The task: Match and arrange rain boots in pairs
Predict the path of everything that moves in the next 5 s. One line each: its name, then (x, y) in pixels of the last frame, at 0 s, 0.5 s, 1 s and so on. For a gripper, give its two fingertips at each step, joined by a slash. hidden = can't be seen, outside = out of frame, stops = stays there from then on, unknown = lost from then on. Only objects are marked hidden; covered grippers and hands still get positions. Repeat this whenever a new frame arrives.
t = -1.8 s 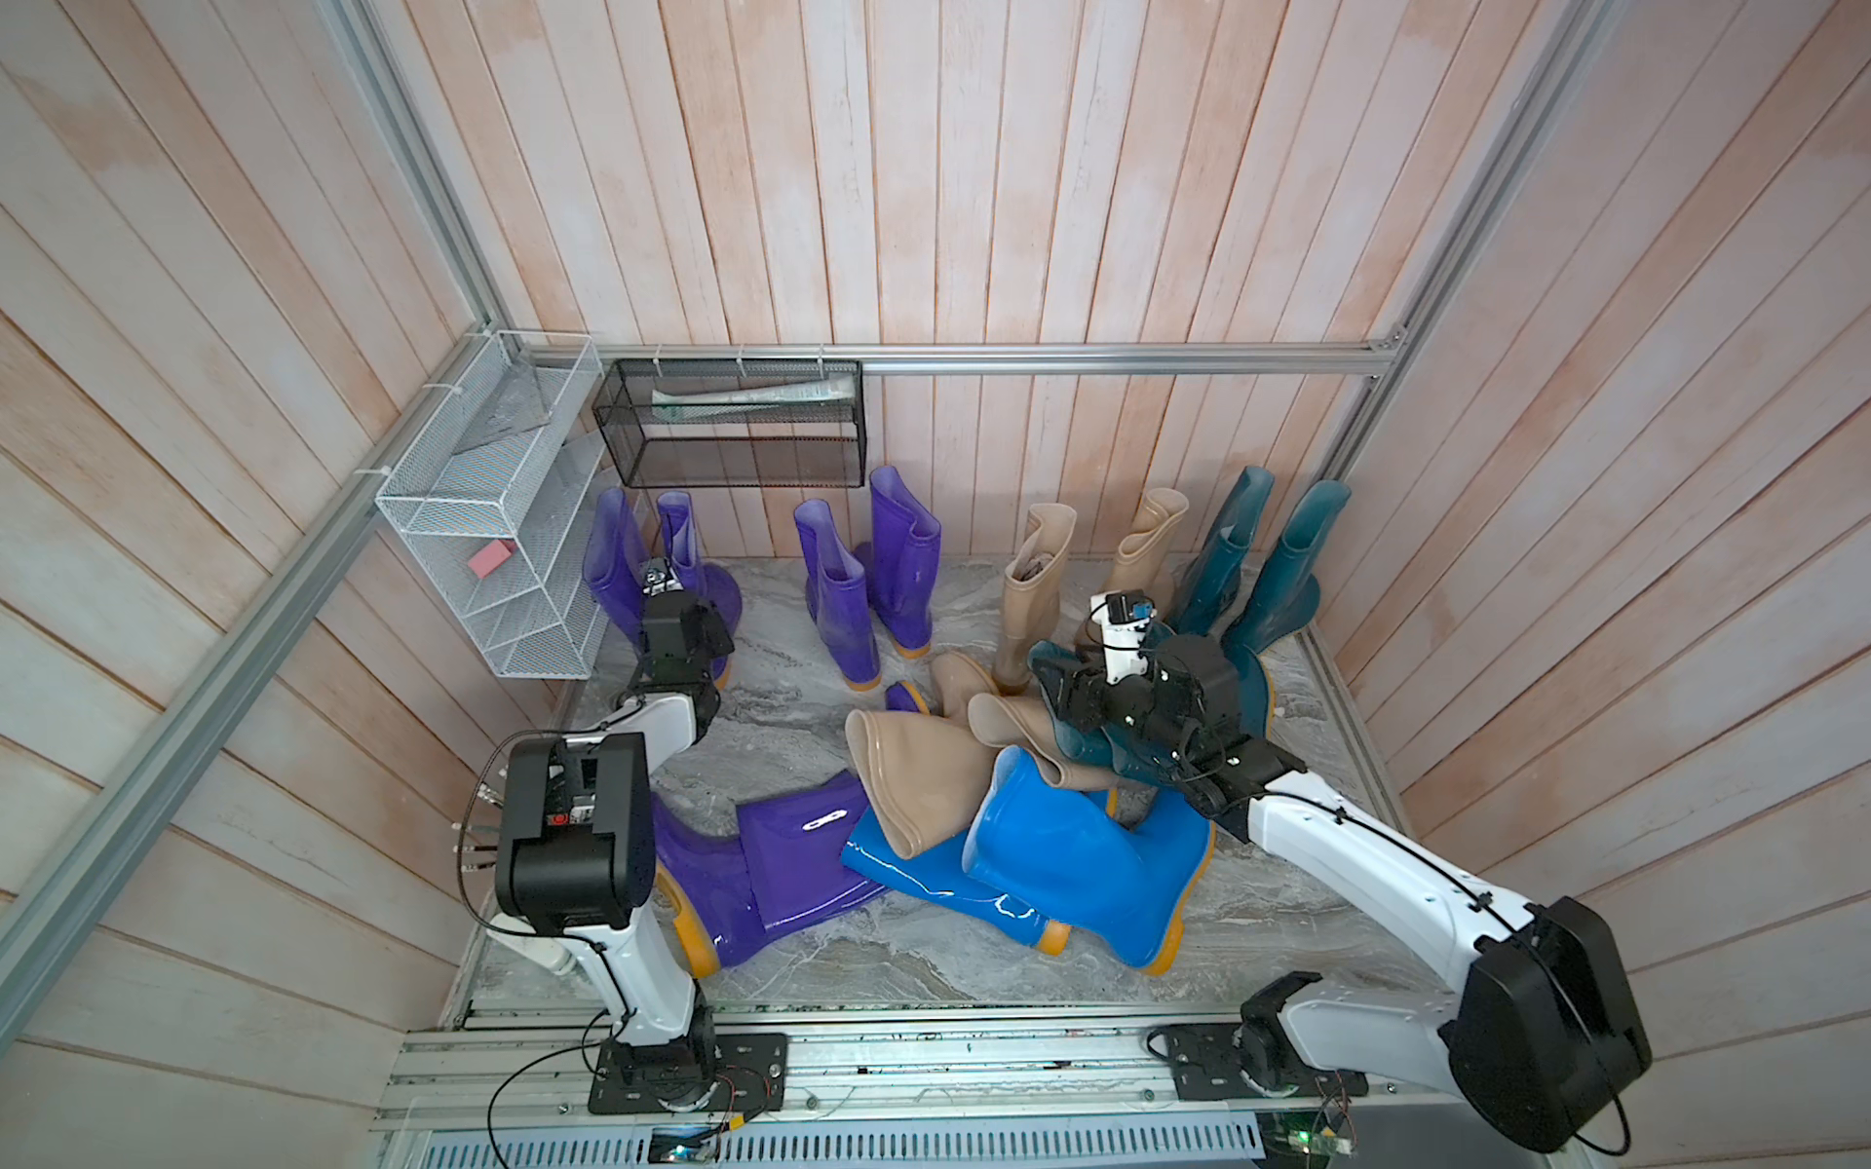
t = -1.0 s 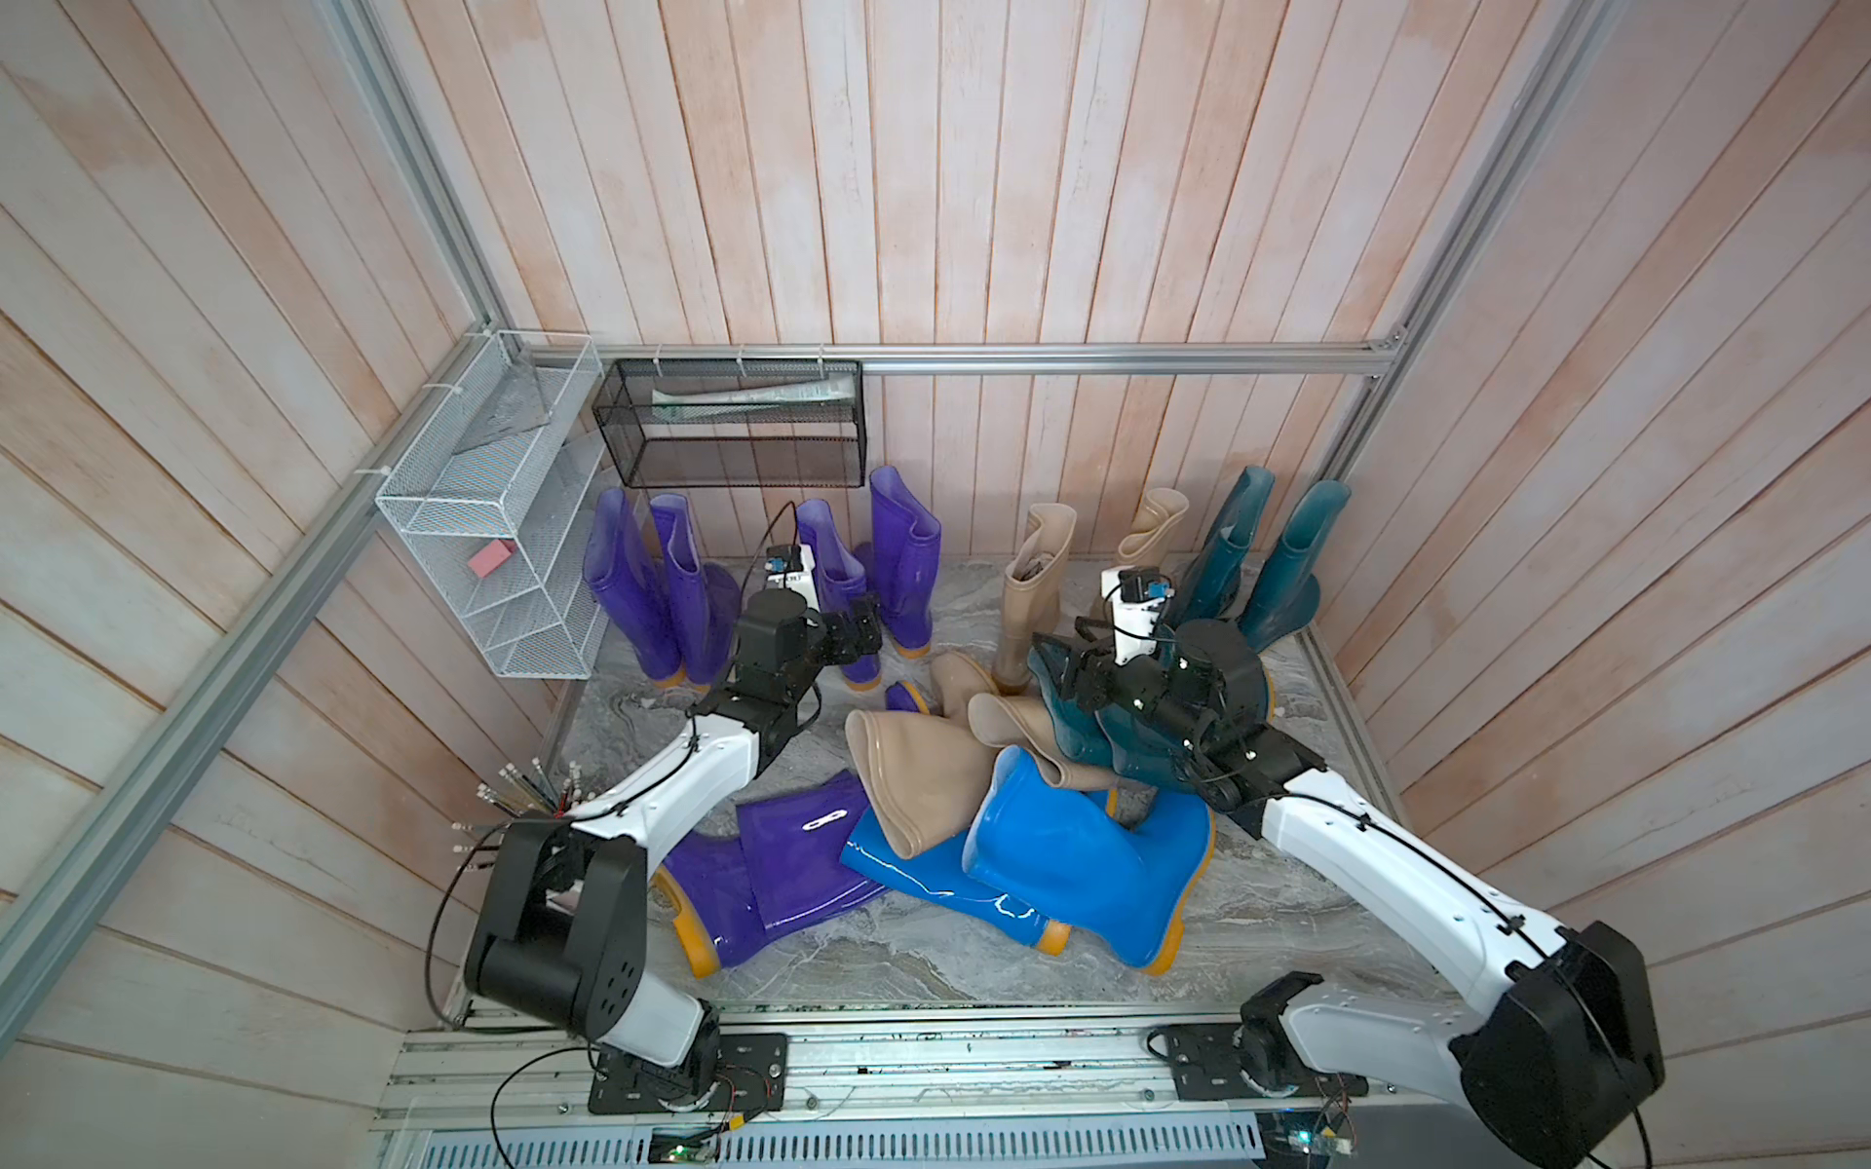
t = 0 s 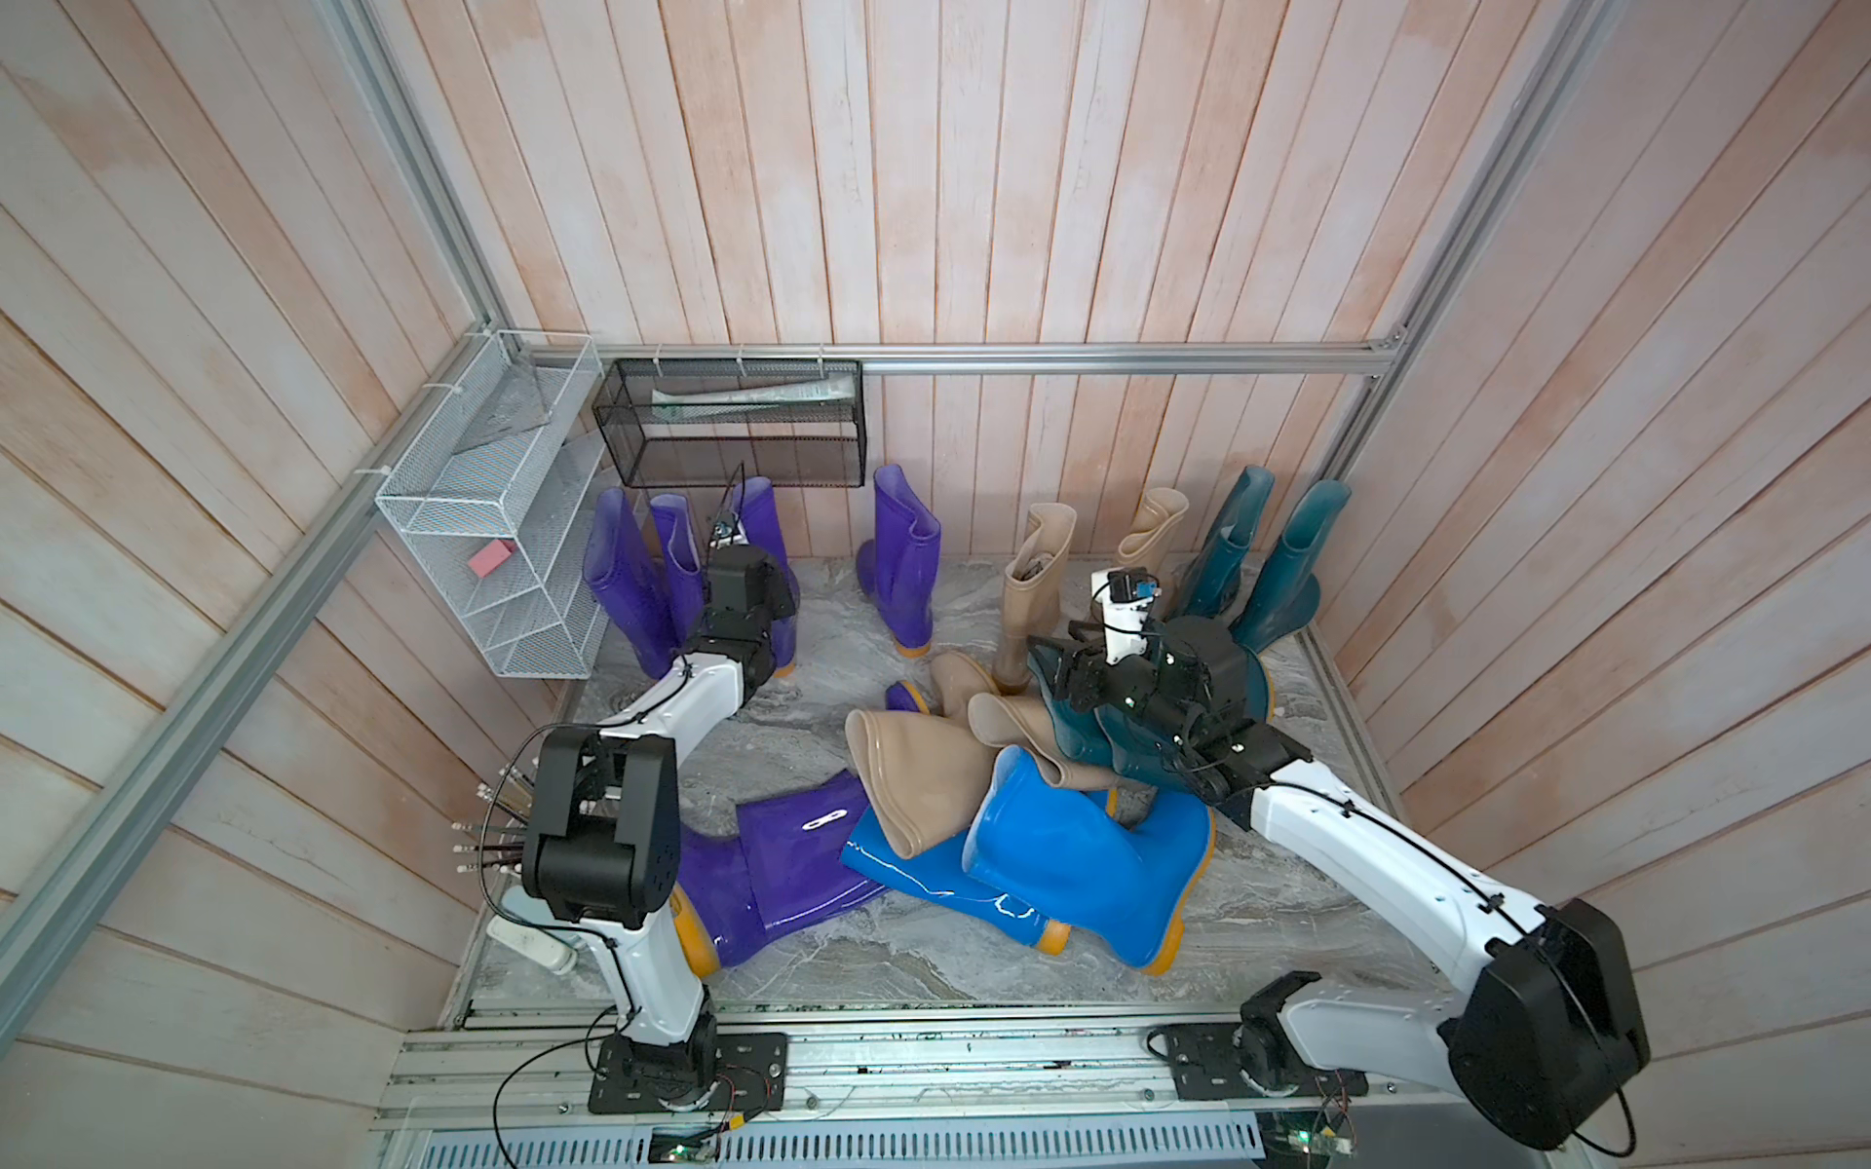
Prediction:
robot's left gripper: (752, 570)/(754, 570) (720, 577)/(746, 568) (714, 544)/(775, 529) (728, 622)/(788, 608) (702, 625)/(762, 608) (676, 626)/(737, 605) (669, 630)/(728, 607) (677, 642)/(730, 614) (736, 782)/(775, 740) (754, 806)/(791, 765) (733, 819)/(779, 776)
robot's right gripper: (1030, 639)/(1067, 627) (1024, 628)/(1062, 616) (956, 563)/(997, 547) (906, 541)/(945, 525) (894, 547)/(943, 524) (888, 569)/(942, 553) (889, 549)/(939, 537) (893, 571)/(937, 559) (895, 619)/(949, 590) (919, 659)/(972, 628) (923, 665)/(978, 632)

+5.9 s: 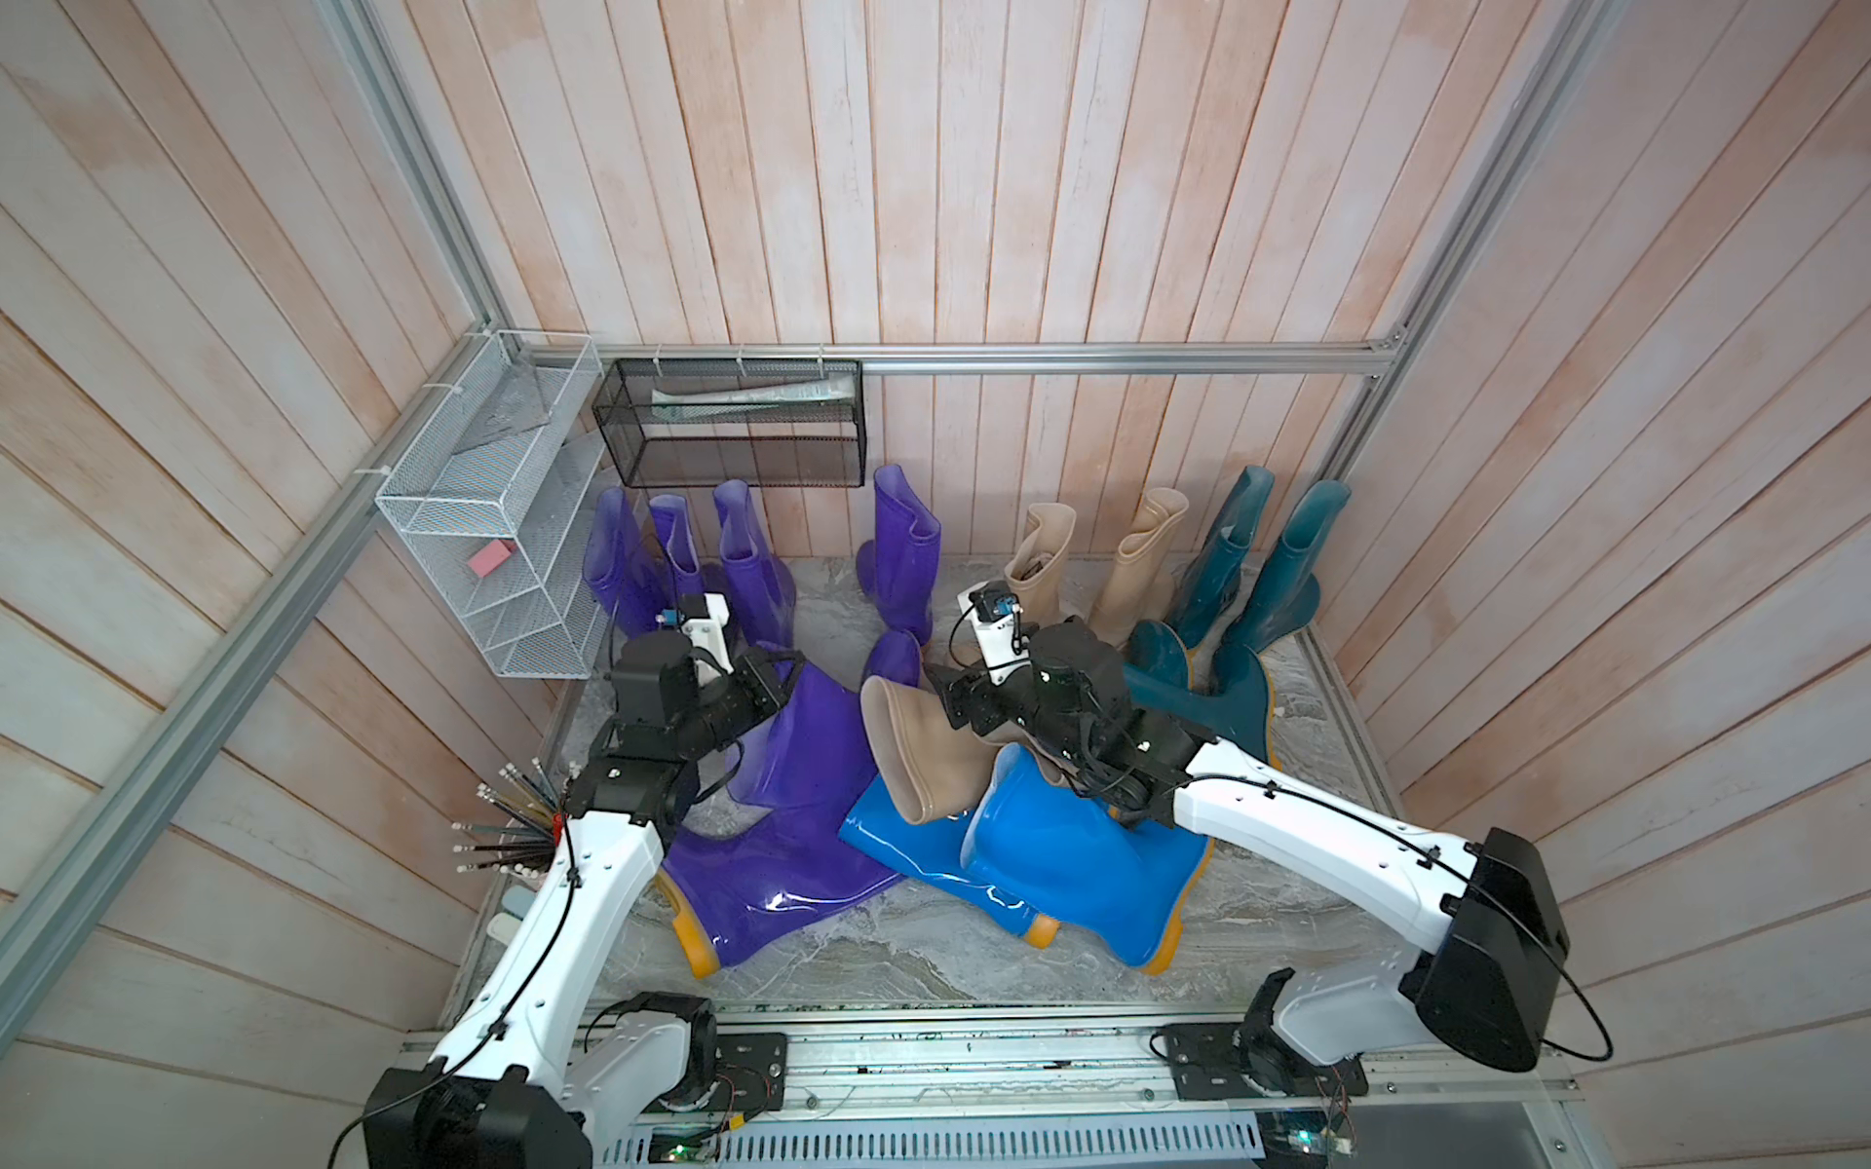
purple rain boot: (827, 731) (810, 692) (813, 679) (818, 672) (817, 658) (815, 643) (814, 628) (823, 614) (816, 573) (763, 591) (710, 647)
beige rain boot: (938, 739) (921, 771) stops
robot's left gripper: (800, 659)/(802, 658) (793, 612)/(794, 610) (802, 604)/(803, 602) (785, 598)/(786, 596) (795, 597)/(797, 595) (807, 553)/(838, 519) (811, 648)/(872, 640) (825, 672)/(875, 664) (836, 627)/(839, 627) (740, 630)/(743, 629) (705, 689)/(707, 687)
robot's right gripper: (926, 665)/(981, 632) (927, 665)/(981, 631) (920, 654)/(975, 620) (911, 660)/(963, 624) (881, 681)/(927, 644) (888, 679)/(936, 643) (918, 648)/(970, 618) (940, 638)/(994, 612) (947, 625)/(1000, 599) (894, 597)/(937, 577) (819, 637)/(865, 609)

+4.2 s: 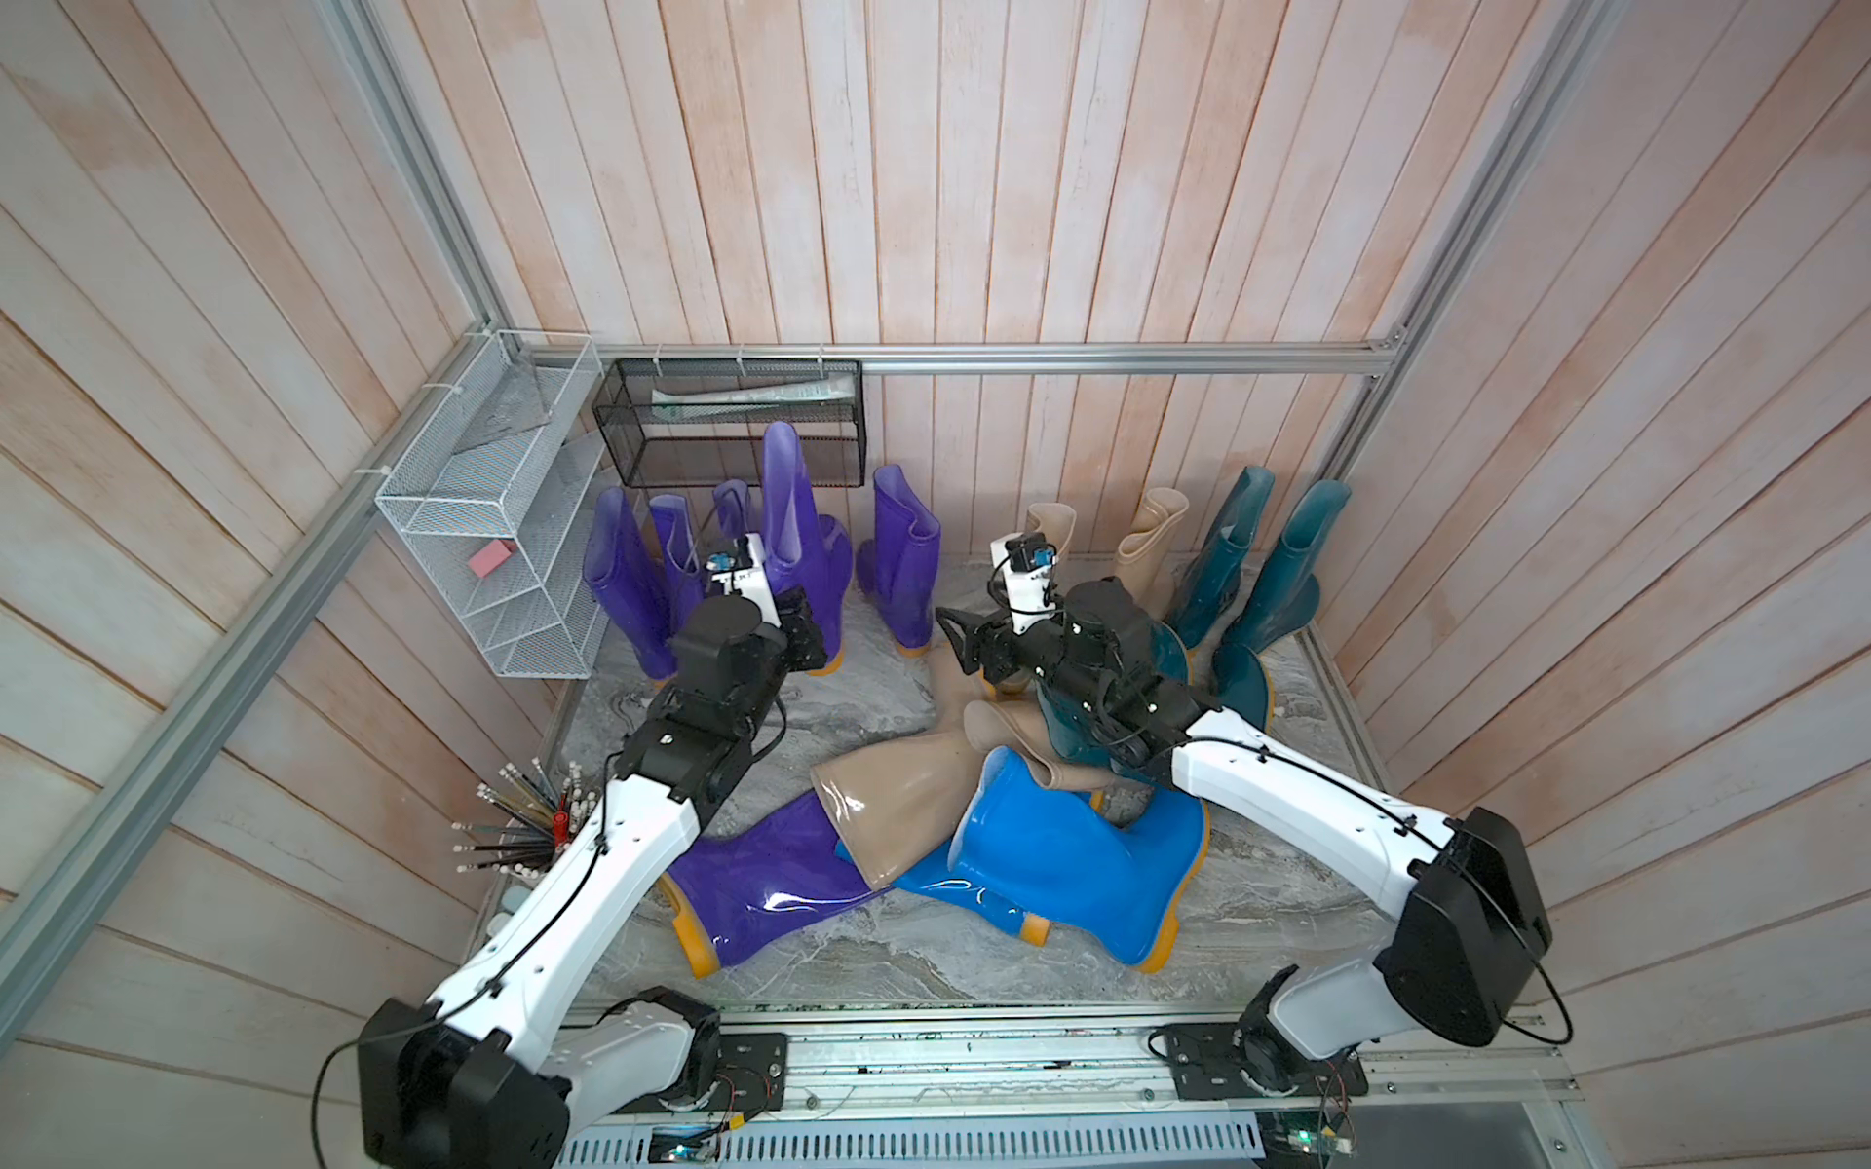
purple rain boot: (754, 579) (754, 579) (754, 579) (754, 579) (748, 579) (797, 581) (825, 583) stops
purple rain boot: (807, 549) (728, 625) (697, 665) (713, 693) (707, 693) (736, 666) (752, 627) (749, 594) stops
robot's left gripper: (799, 591)/(801, 591) (711, 670)/(714, 669) (697, 701)/(700, 700) (706, 723)/(708, 722) (702, 724)/(704, 723) (720, 707)/(723, 706) (737, 658)/(739, 657) (735, 631)/(738, 630) (738, 618)/(740, 617) (746, 612)/(747, 611) (720, 585)/(767, 562)
robot's right gripper: (938, 612)/(986, 588) (836, 617)/(881, 593) (801, 625)/(849, 594) (738, 632)/(788, 592) (755, 595)/(756, 594) (812, 581)/(814, 580) (848, 592)/(850, 590) (838, 593)/(840, 592) (831, 584)/(833, 583) (815, 581)/(817, 580) (834, 593)/(863, 584)

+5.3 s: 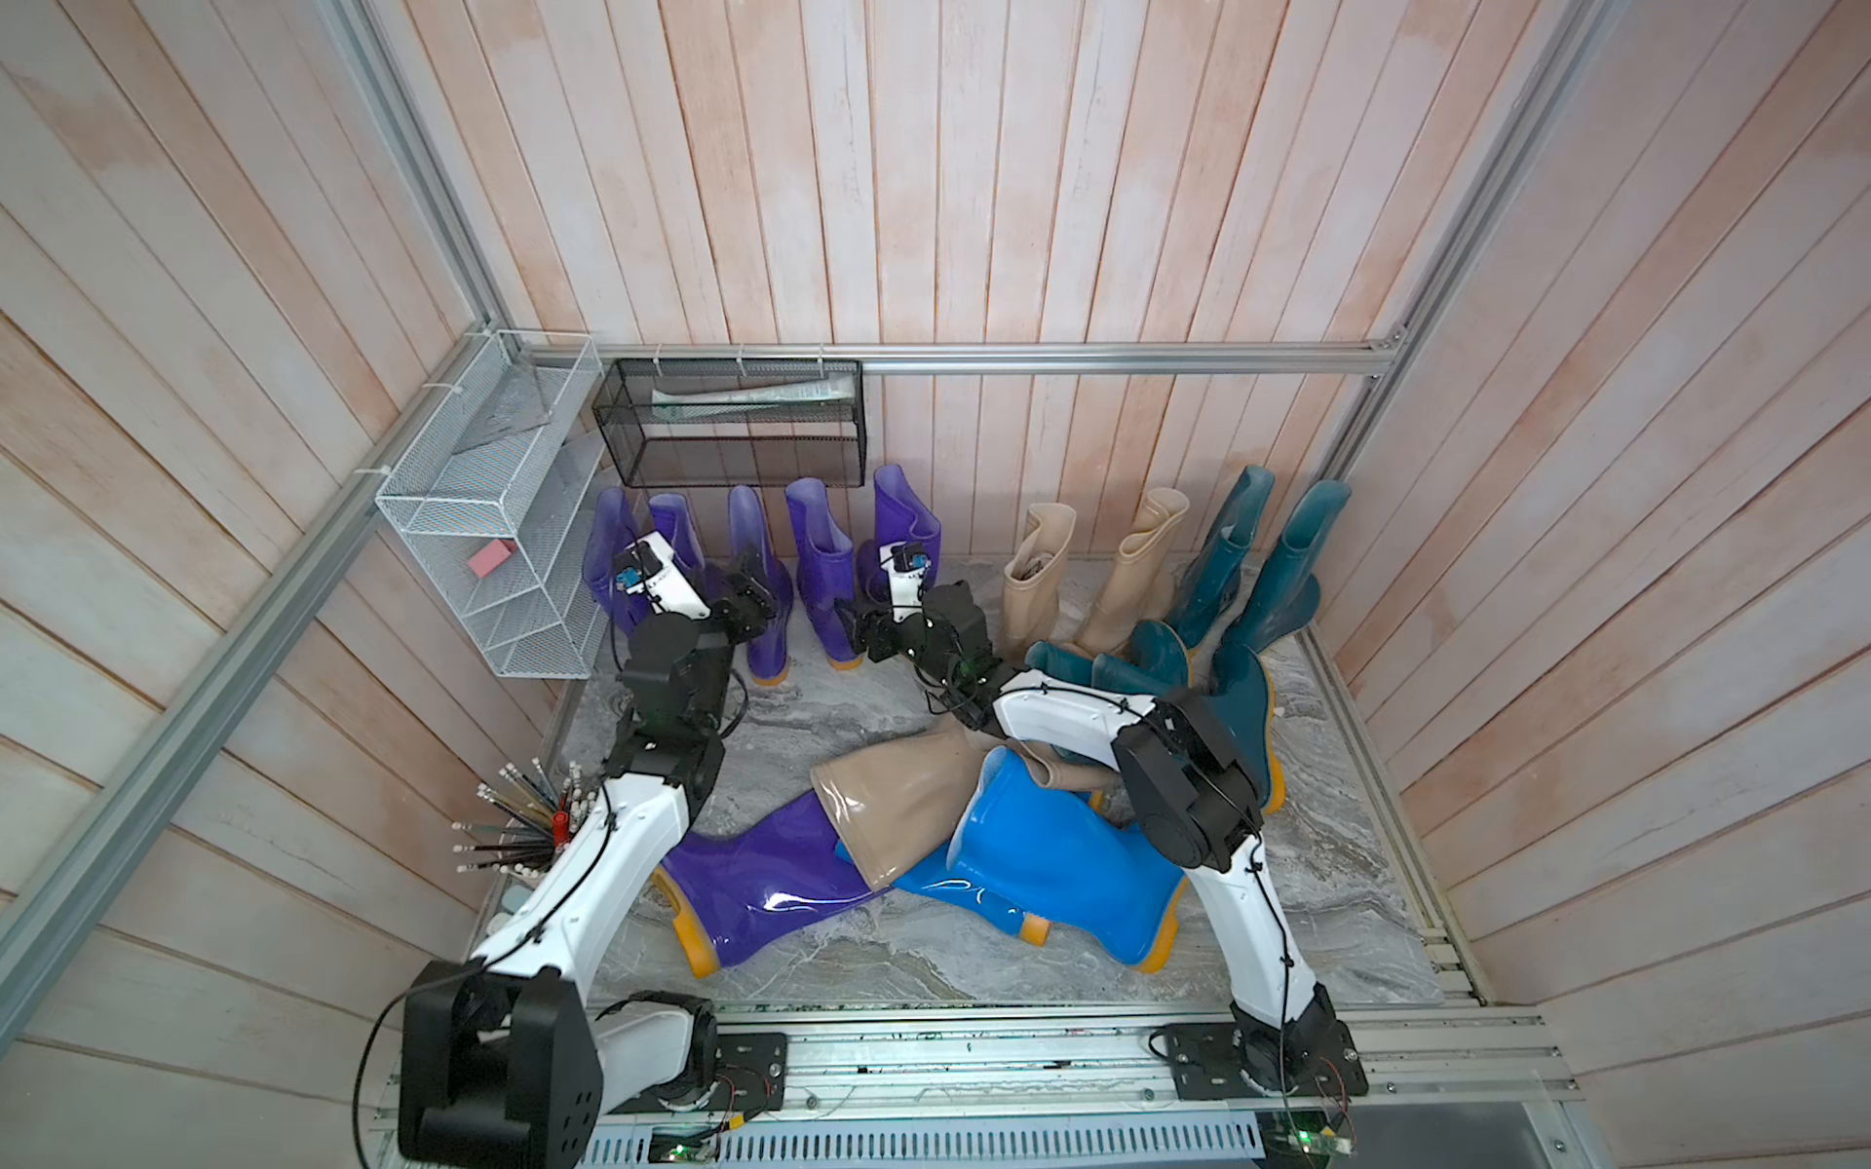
beige rain boot: (1032, 590) (1032, 590) (1032, 590) (1032, 590) (1032, 590) (1032, 590) (1032, 590) (1032, 590) (1030, 581) (1022, 554) (1037, 549)
robot's left gripper: (700, 570)/(752, 547) (673, 631)/(734, 613) (667, 644)/(728, 627) (667, 644)/(724, 626) (706, 659)/(754, 639) (773, 754)/(815, 729) (798, 750)/(838, 725) (807, 674)/(849, 652) (774, 656)/(814, 632) stops
robot's right gripper: (833, 603)/(874, 589) (825, 628)/(870, 608) (807, 611)/(808, 611) (795, 621)/(816, 612) (859, 623)/(896, 607) (989, 673)/(1046, 646) (1084, 604)/(1145, 591) (1008, 593)/(1074, 579) (1004, 547)/(1027, 544) (1024, 478)/(1027, 477) (1043, 491)/(1046, 490)

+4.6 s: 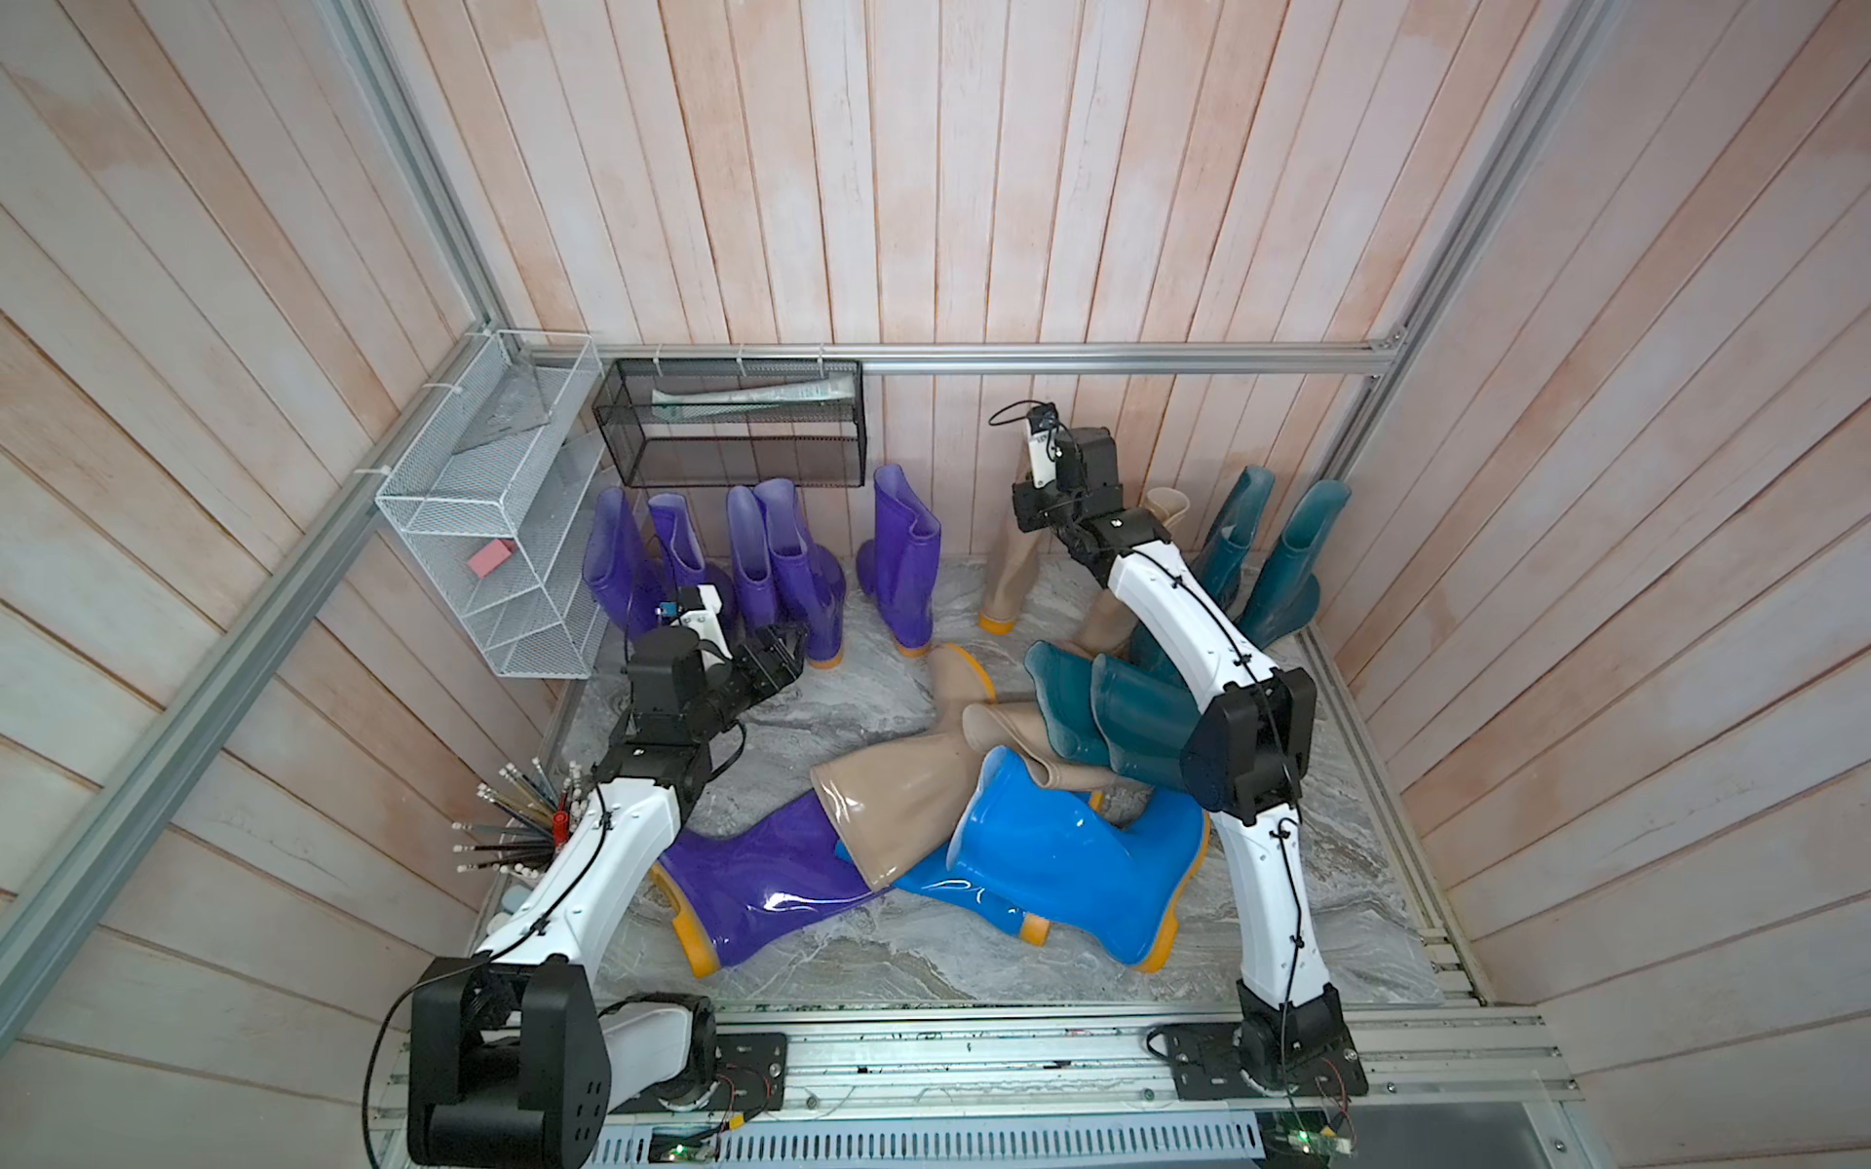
beige rain boot: (918, 777) (918, 777) (918, 777) (922, 766) (925, 707) (927, 682) (925, 670) (921, 655) (917, 641) (941, 638) (1015, 513)
robot's left gripper: (766, 652)/(805, 629) (769, 655)/(807, 632) (808, 752)/(853, 720) (855, 755)/(857, 754) (914, 623)/(915, 622) (929, 606)/(930, 605) (915, 587)/(916, 586) (909, 573)/(911, 572) (907, 556)/(912, 550) (862, 527)/(878, 511) (792, 524)/(824, 523)
robot's right gripper: (1027, 477)/(1030, 477) (1051, 499)/(1056, 497) (1029, 507)/(1077, 488) (1037, 535)/(1090, 515) (1013, 590)/(1065, 560) (996, 664)/(1044, 616) (949, 743)/(993, 683) (920, 719)/(969, 664) (937, 673)/(939, 671) (973, 678)/(975, 676) (1038, 553)/(1041, 551)

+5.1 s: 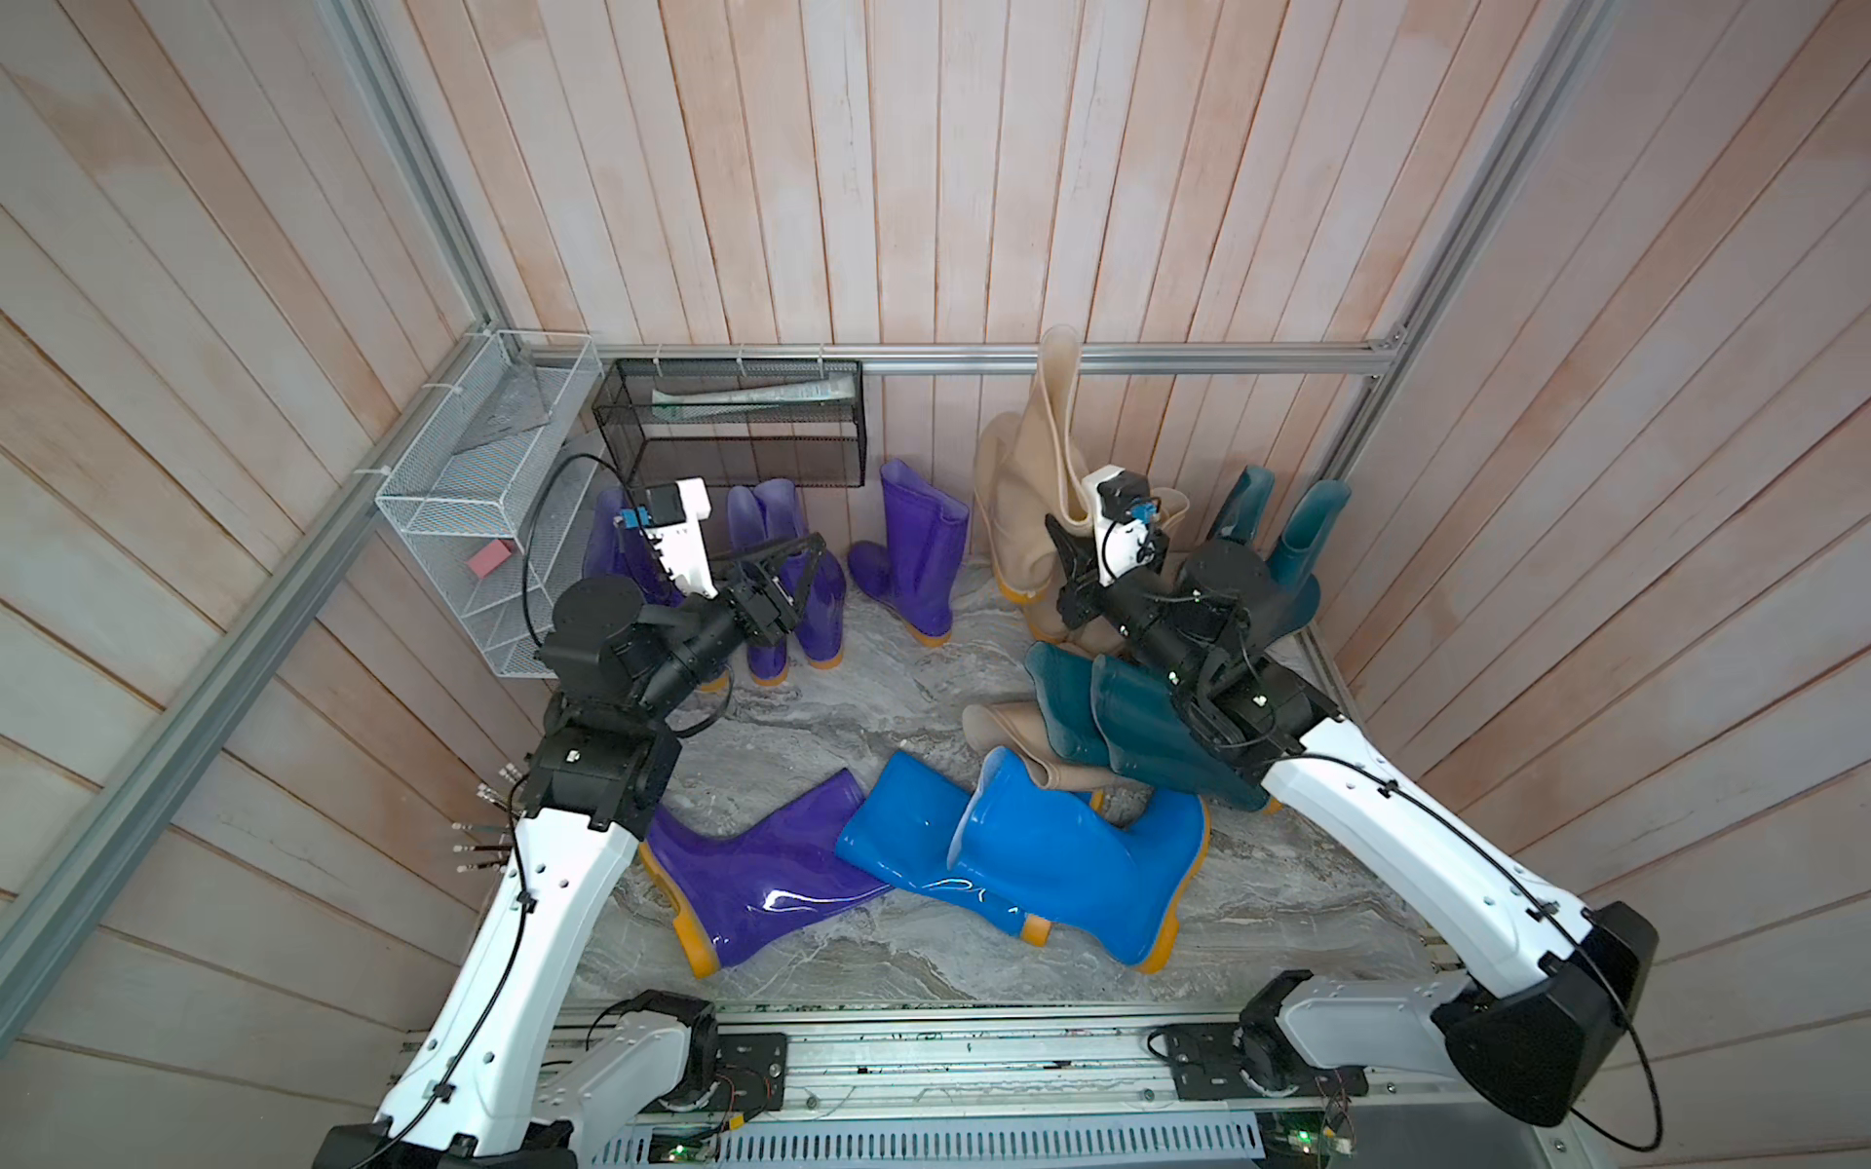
beige rain boot: (1032, 482) (1025, 466) (1022, 456) (1009, 454) (994, 450) (1000, 433) (994, 482) (999, 520) (997, 544) stops
robot's left gripper: (788, 541)/(821, 540) (795, 602)/(827, 599) stops
robot's right gripper: (1049, 518)/(1052, 517) (1046, 488)/(1049, 487) (1029, 481)/(1031, 480) (999, 480)/(1002, 479) (1010, 462)/(1013, 460) (1025, 446)/(1028, 444) (1014, 491)/(1017, 489) (1009, 529)/(1011, 528) (1001, 558)/(1003, 557) (1010, 578)/(1012, 578) (999, 577)/(1001, 578)

